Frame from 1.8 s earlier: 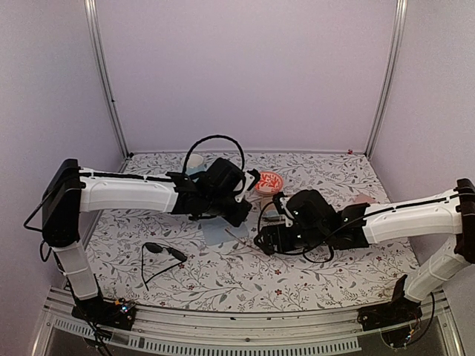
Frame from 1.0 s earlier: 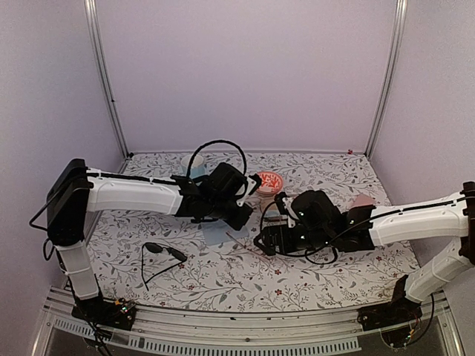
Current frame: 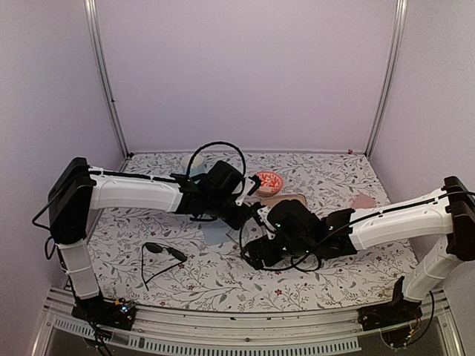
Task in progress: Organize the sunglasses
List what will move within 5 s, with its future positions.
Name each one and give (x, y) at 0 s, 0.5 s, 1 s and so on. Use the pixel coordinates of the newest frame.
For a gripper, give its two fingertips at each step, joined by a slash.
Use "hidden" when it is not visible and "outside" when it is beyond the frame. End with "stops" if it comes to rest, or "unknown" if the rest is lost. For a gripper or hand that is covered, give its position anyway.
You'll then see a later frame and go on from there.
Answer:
pink translucent sunglasses: (255, 248) (256, 249) (257, 250) (258, 252) (259, 254) (262, 257) (261, 256) (259, 254) stops
robot's left gripper: (247, 216)/(248, 216) (248, 217)/(249, 217) (248, 218)/(248, 218) (248, 218)/(249, 218) (249, 232)/(253, 235) (251, 234)/(256, 239) (236, 232)/(242, 245) (241, 236)/(244, 249) (249, 241)/(249, 251) (251, 246)/(251, 251) (251, 248)/(251, 251)
robot's right gripper: (241, 256)/(264, 244) (247, 257)/(262, 246) (250, 257)/(261, 249) (252, 258)/(259, 251) (260, 258)/(266, 253) (267, 261)/(272, 256) (269, 257)/(272, 253) (267, 255)/(269, 251) (265, 253)/(268, 249) (264, 255)/(268, 250) (263, 258)/(271, 247)

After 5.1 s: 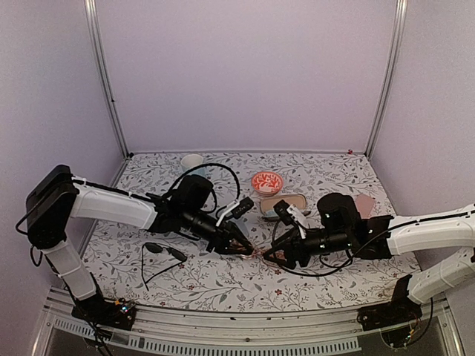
pink translucent sunglasses: (258, 253) (258, 253) (250, 241) (250, 243) (251, 243) (252, 243) (252, 244) (260, 236) (270, 225) (283, 199) (282, 193)
robot's left gripper: (251, 249)/(251, 251) (250, 248)/(250, 249) (250, 241)/(251, 241) (251, 244)/(251, 243) (251, 244)/(252, 243) (252, 246)/(253, 245) (252, 246)/(253, 245) (252, 246)/(254, 245) (234, 226)/(237, 224) (230, 221)/(235, 221) (230, 221)/(234, 221)
robot's right gripper: (264, 256)/(272, 246) (267, 254)/(281, 239) (256, 258)/(273, 233) (261, 258)/(273, 236) (262, 256)/(269, 241) (262, 257)/(271, 239) (262, 257)/(269, 242) (265, 255)/(272, 240) (278, 239)/(284, 224) (295, 205)/(300, 191) (292, 192)/(294, 178)

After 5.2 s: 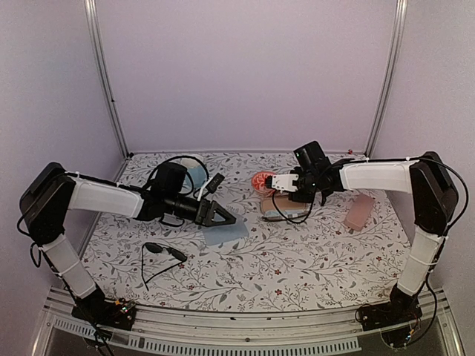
pink translucent sunglasses: (281, 193) (281, 200) (284, 208) (284, 208) (283, 209) (282, 211) (281, 215) stops
robot's left gripper: (230, 221)/(234, 221) (229, 223)/(234, 223) (229, 224)/(234, 223) (229, 224)/(234, 224) (229, 225)/(234, 224) (229, 226)/(234, 224) (229, 226)/(234, 225) (229, 227)/(233, 226) (229, 227)/(234, 226) stops
robot's right gripper: (290, 195)/(291, 182) (291, 203)/(291, 189) (294, 213)/(294, 200) (293, 214)/(294, 200) (291, 215)/(293, 202) (290, 219)/(292, 207) (289, 223)/(292, 211) (288, 225)/(292, 213) (286, 227)/(290, 215) (286, 228)/(291, 213) (285, 226)/(290, 211)

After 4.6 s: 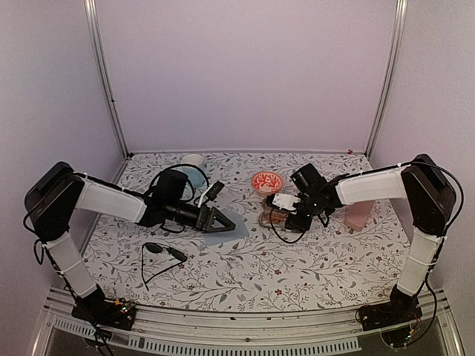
robot's left gripper: (229, 228)/(234, 227) (230, 230)/(235, 229) (232, 230)/(237, 229) (240, 228)/(246, 227) (253, 231)/(261, 230) (261, 230)/(270, 228) stops
robot's right gripper: (286, 228)/(291, 213) (285, 226)/(290, 211) (285, 224)/(291, 209) (290, 206)/(301, 191) (300, 191)/(314, 185) (295, 192)/(308, 189) (293, 196)/(303, 195) (295, 206)/(303, 206) (290, 208)/(298, 207) (288, 209)/(297, 207) (287, 209)/(294, 207)

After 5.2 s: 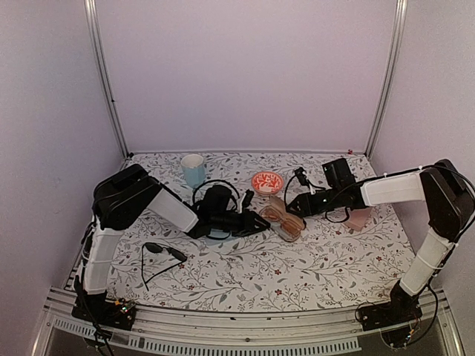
pink translucent sunglasses: (281, 223) (279, 223) (277, 223) (269, 225) (266, 225) (266, 225) (265, 226) (265, 226) (267, 225) stops
glasses case with tan lining: (283, 219) (281, 219) (279, 219) (271, 221) (269, 222) (268, 222) (267, 222) (267, 222) (269, 222) stops
robot's left gripper: (265, 228)/(269, 226) (267, 227)/(270, 226) (267, 227)/(269, 225) (267, 227)/(268, 226) (264, 228)/(266, 227) (261, 230)/(263, 229) (250, 234)/(256, 233) (252, 233)/(258, 232) (253, 232)/(259, 230) stops
robot's right gripper: (287, 210)/(293, 208) (284, 211)/(290, 209) (279, 212)/(286, 210) (269, 216)/(275, 214) (267, 217)/(273, 215) (267, 216)/(273, 214) (268, 216)/(274, 214) (269, 219)/(277, 217) (270, 223)/(281, 219) (271, 219)/(284, 215) (265, 215)/(278, 211)

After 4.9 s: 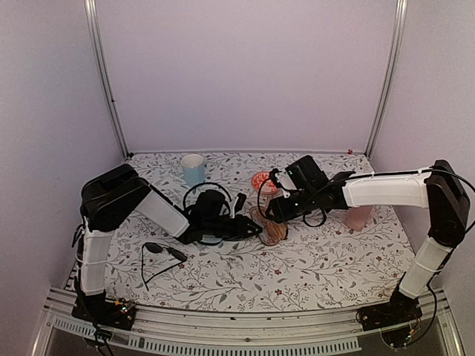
robot's right gripper: (266, 215)/(279, 210) (258, 221)/(272, 217) (251, 225)/(271, 220) (251, 223)/(274, 220) (254, 221)/(275, 221) stops

